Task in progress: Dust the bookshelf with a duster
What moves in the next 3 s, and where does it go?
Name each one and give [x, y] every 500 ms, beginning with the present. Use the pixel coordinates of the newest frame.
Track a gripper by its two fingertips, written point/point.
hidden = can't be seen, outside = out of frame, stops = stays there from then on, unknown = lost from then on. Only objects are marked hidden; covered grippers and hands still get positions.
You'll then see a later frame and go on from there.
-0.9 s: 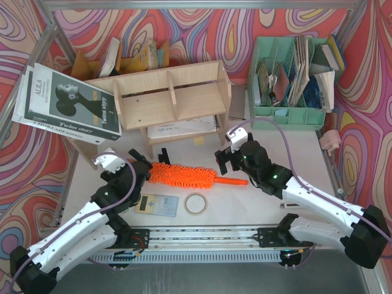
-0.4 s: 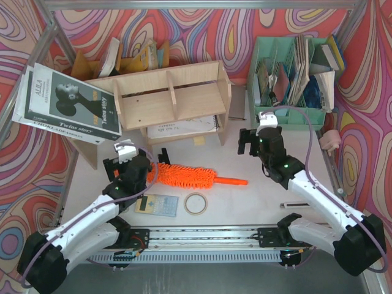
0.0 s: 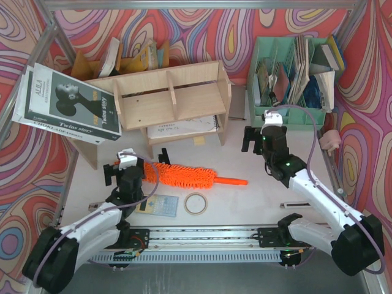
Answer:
robot's left gripper: [110, 168]/[132, 163] [112, 157]/[133, 154] [113, 153]/[134, 151] [119, 153]/[140, 151] [119, 149]/[139, 147] [117, 150]/[137, 147] [115, 151]/[135, 147]
robot's right gripper: [245, 139]/[267, 139] [249, 136]/[271, 137] [250, 137]/[272, 138] [250, 139]/[272, 140] [254, 138]/[275, 140] [258, 143]/[278, 145] [255, 145]/[274, 145]

